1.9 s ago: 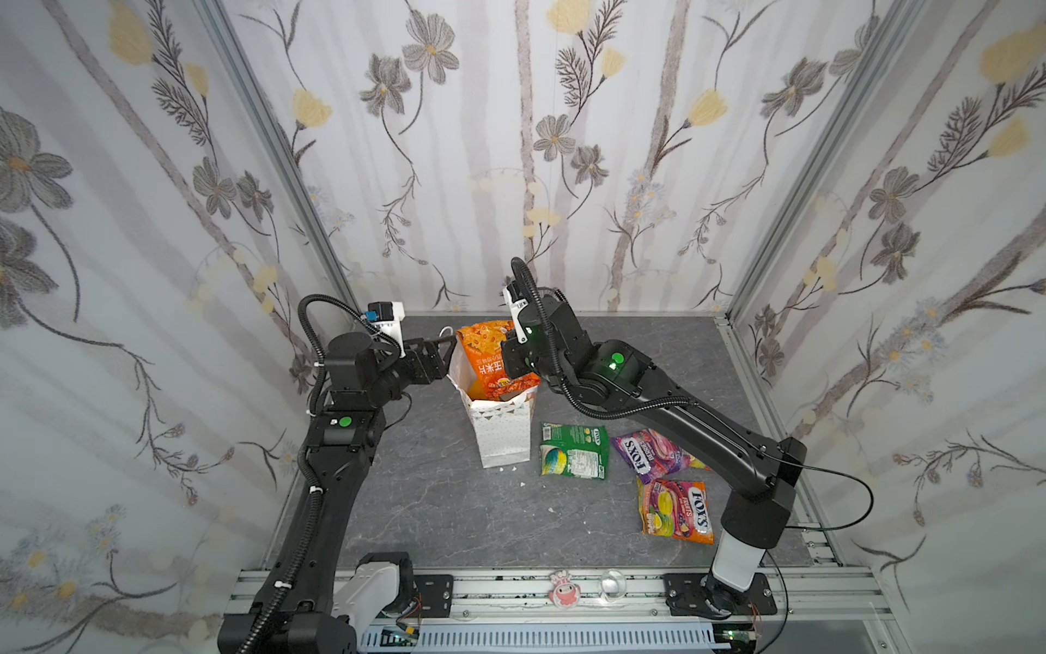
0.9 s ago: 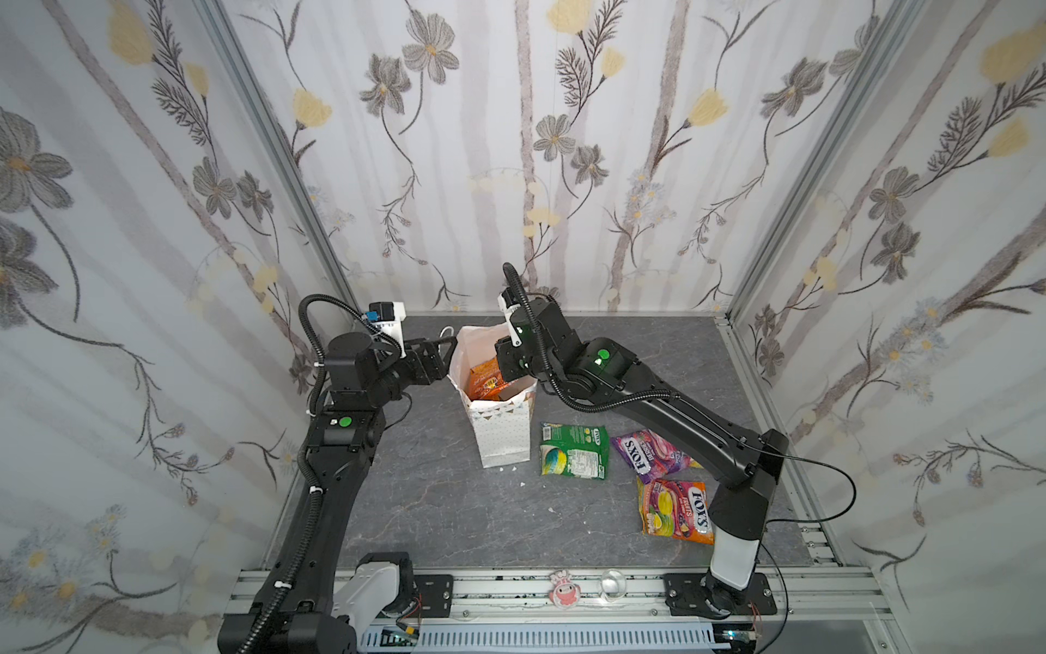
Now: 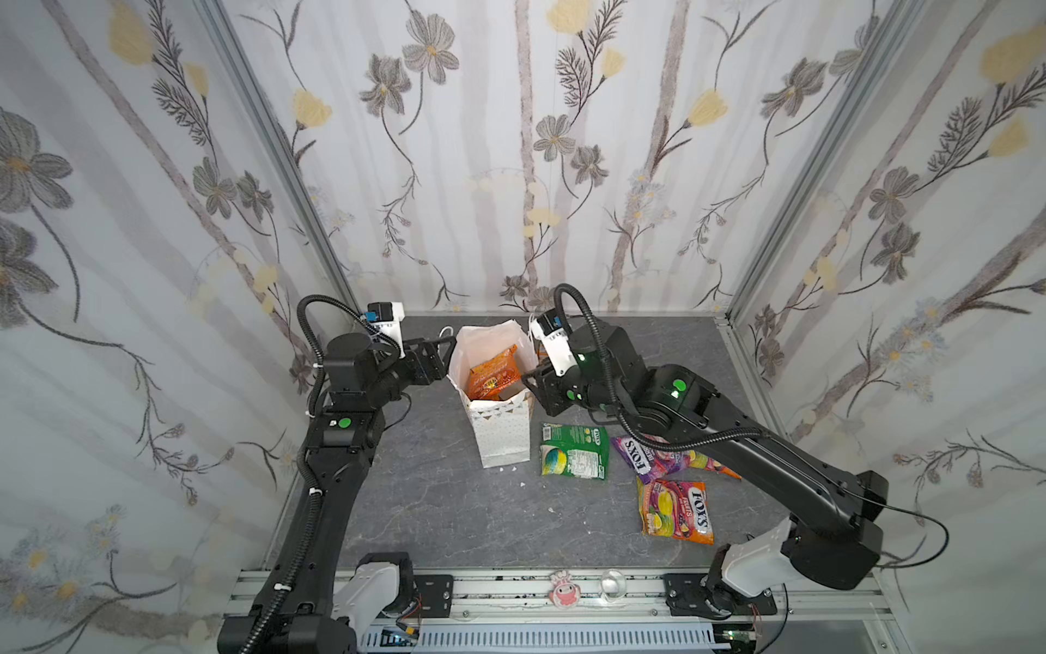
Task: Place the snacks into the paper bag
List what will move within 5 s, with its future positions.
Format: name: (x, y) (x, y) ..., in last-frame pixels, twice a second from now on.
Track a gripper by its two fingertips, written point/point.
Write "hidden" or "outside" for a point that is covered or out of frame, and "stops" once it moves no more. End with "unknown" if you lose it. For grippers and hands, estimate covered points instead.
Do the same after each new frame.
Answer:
robot's right gripper: (523, 378)/(537, 371) (600, 438)/(622, 433) (613, 484)/(641, 485) (612, 462)/(635, 469) (600, 457)/(621, 463) (599, 455)/(620, 462) (597, 451)/(616, 458) (588, 440)/(605, 447) (590, 437)/(597, 440) (595, 443)/(596, 443) (599, 434)/(599, 434)

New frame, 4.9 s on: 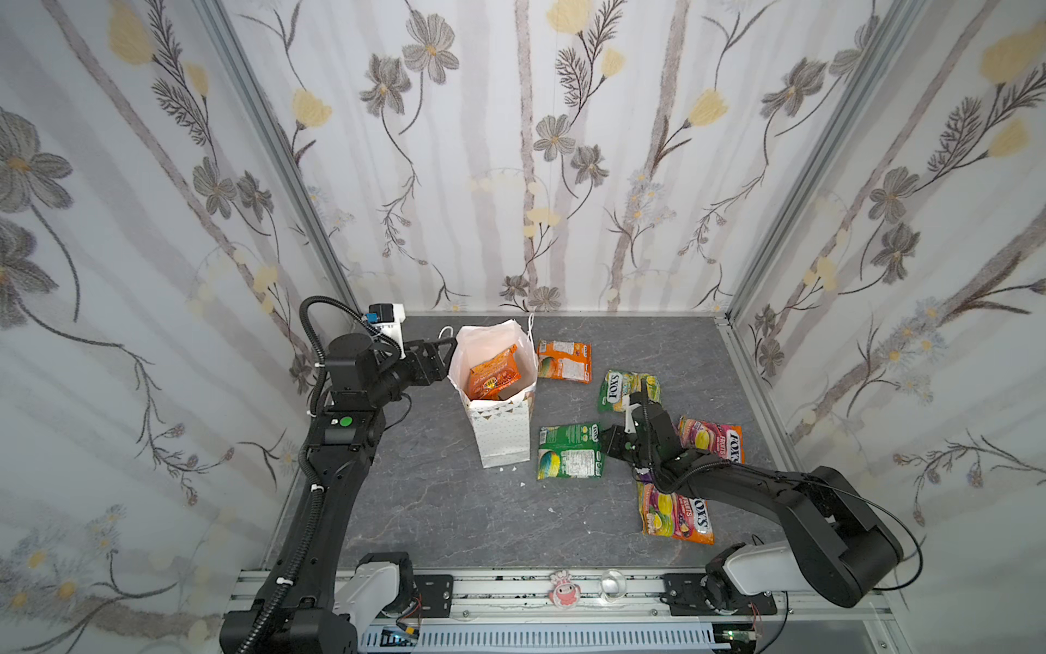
green snack packet: (570, 451) (580, 446) (600, 432) (596, 415) (575, 395) (541, 373) (506, 349) (507, 338) (508, 355) (507, 361) (500, 369)
robot's right gripper: (598, 436)/(598, 436) (600, 425)/(600, 426) (598, 416)/(598, 416) (597, 396)/(597, 396) (574, 369)/(574, 369) (534, 347)/(535, 346) (493, 316)/(493, 316) (501, 317)/(502, 316) (511, 323)/(512, 322) (511, 330)/(512, 330) (489, 342)/(490, 342)

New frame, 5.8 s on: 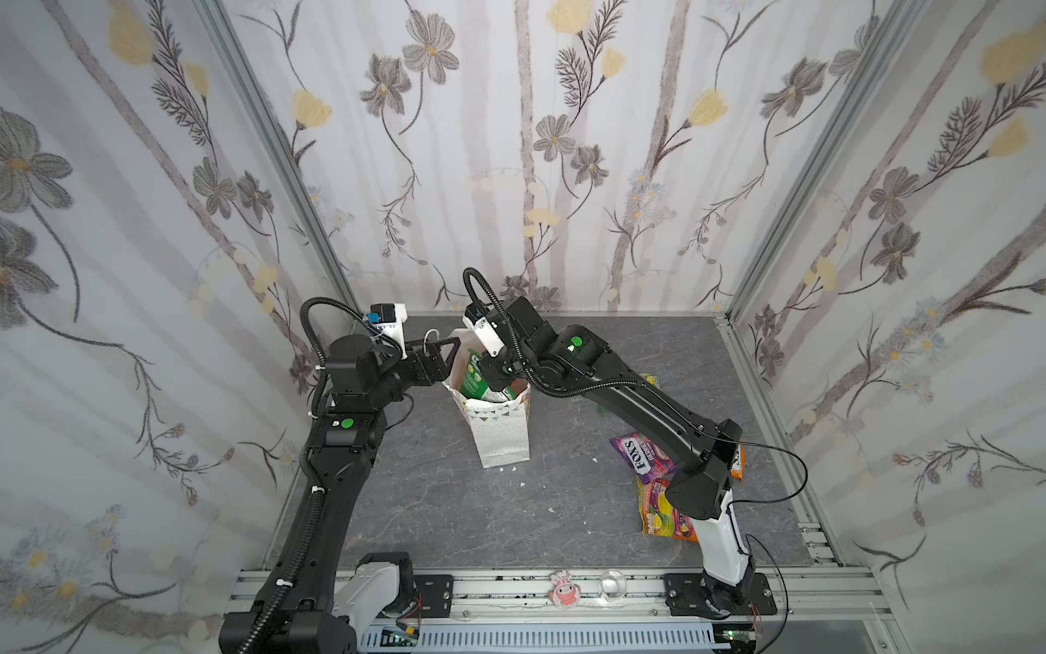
robot's left gripper: (429, 341)/(458, 340) (427, 341)/(456, 339) (422, 298)/(462, 298) (449, 331)/(489, 333) (484, 356)/(515, 363) (482, 368)/(508, 374) (471, 359)/(497, 364) (474, 364)/(500, 369) (492, 374)/(507, 377) (510, 384)/(520, 387) (508, 380)/(522, 384)
robot's right gripper: (484, 361)/(485, 361) (482, 343)/(500, 332) (523, 361)/(550, 352) (516, 352)/(531, 348) (536, 352)/(537, 351) (538, 355)/(539, 355) (530, 359)/(545, 354) (504, 341)/(523, 336) (522, 345)/(523, 345) stops

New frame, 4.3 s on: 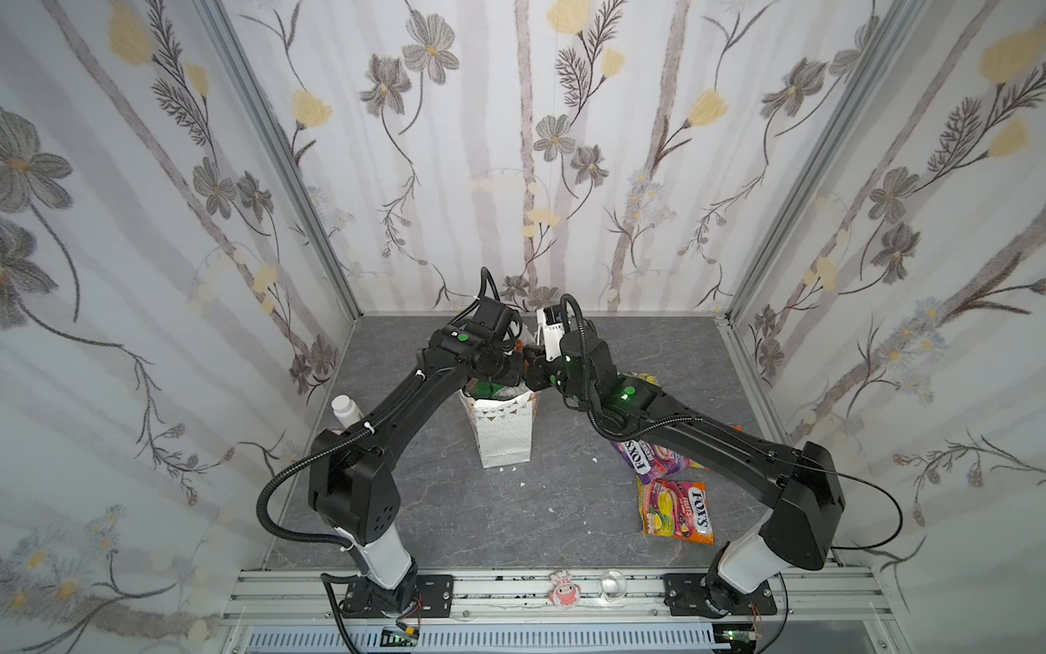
orange and pink Fox's candy packet: (675, 510) (675, 510) (675, 510) (675, 510) (675, 510) (675, 510) (675, 510) (675, 510) (674, 509) (659, 507) (613, 505)
robot's left gripper: (510, 374)/(521, 376) (509, 392)/(519, 395) (491, 349)/(519, 356) (383, 340)/(436, 335) (392, 352)/(437, 343) (404, 344)/(447, 338) (409, 349)/(450, 343) stops
robot's right gripper: (522, 351)/(523, 351) (523, 351)/(524, 351) (530, 352)/(531, 352) (532, 354)/(535, 353) (533, 359)/(555, 351) (571, 408)/(596, 400) (617, 475)/(644, 476) (627, 511)/(656, 515) (634, 506)/(665, 512) (621, 507)/(649, 510) (560, 485)/(584, 484)

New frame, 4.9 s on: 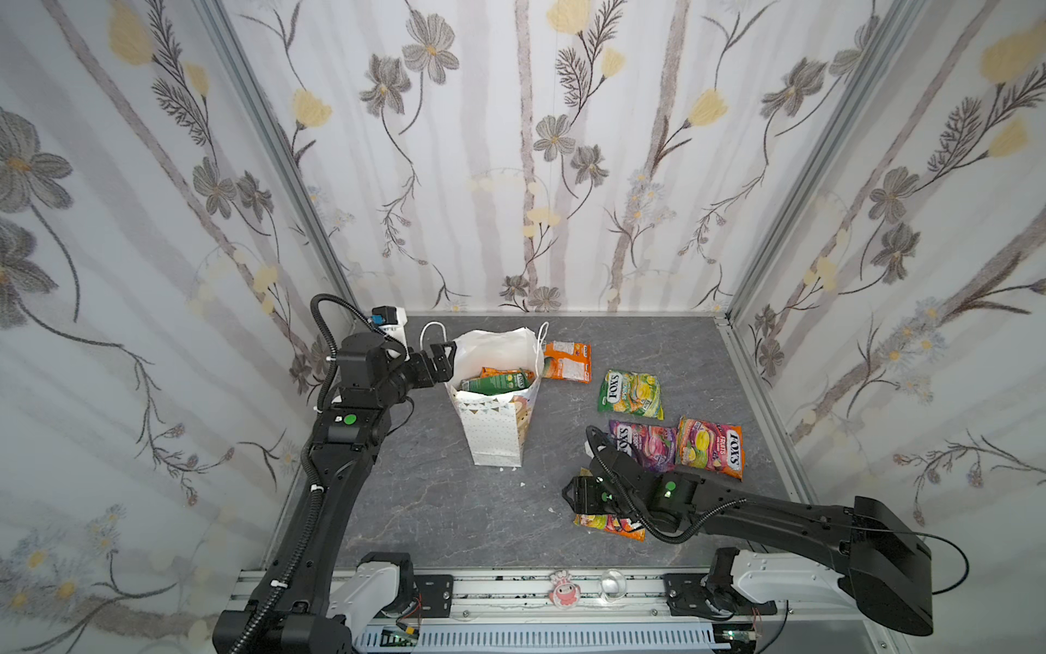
orange and pink Fox's candy packet: (613, 505) (613, 504) (613, 503) (612, 502) (607, 496) (599, 479) (583, 447) (560, 421) (540, 404) (521, 373) (499, 346)
robot's right gripper: (564, 494)/(588, 494) (616, 497)/(635, 502) (630, 514)/(652, 521) (630, 516)/(639, 519) (628, 509)/(629, 509) (614, 484)/(615, 484) (593, 444)/(594, 444) (580, 423)/(582, 422) (555, 400)/(557, 399) (530, 358)/(531, 357) (507, 327)/(509, 326)

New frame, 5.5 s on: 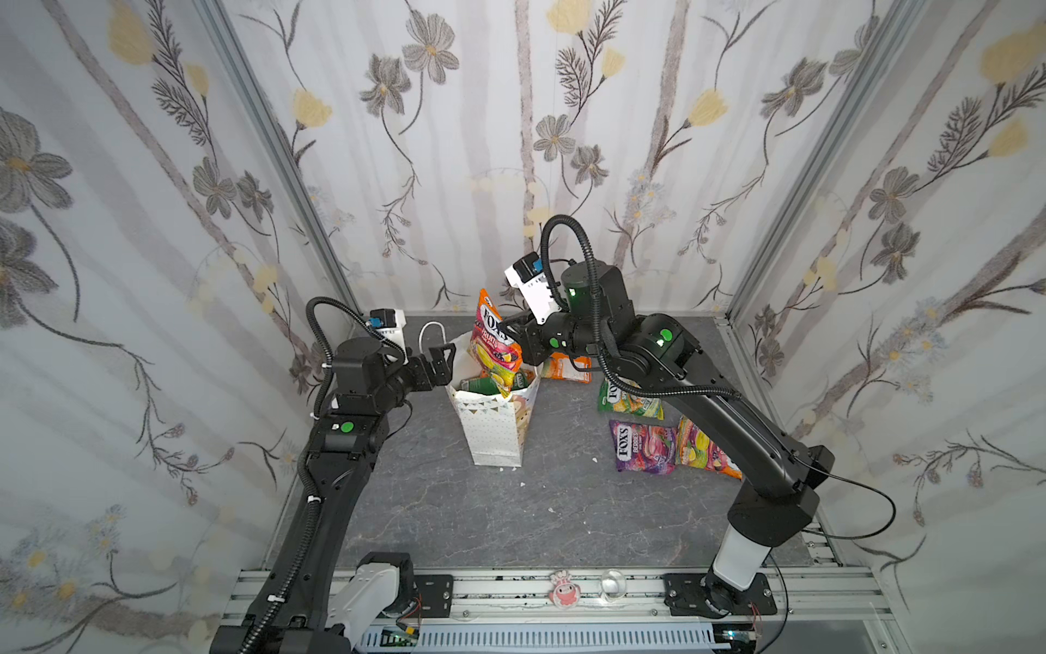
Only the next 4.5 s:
orange and pink Fox's candy packet: (497, 345) (490, 350) (490, 349) (482, 364) (487, 374) (500, 377) stops
robot's right gripper: (502, 325)/(504, 324) (492, 332)/(494, 331) (489, 335)/(490, 333) (482, 348)/(483, 347) (486, 358)/(488, 356) (488, 348)/(505, 335) (494, 335)/(514, 321) (492, 384)/(512, 372) (523, 392)/(549, 376) (569, 404)/(598, 393)

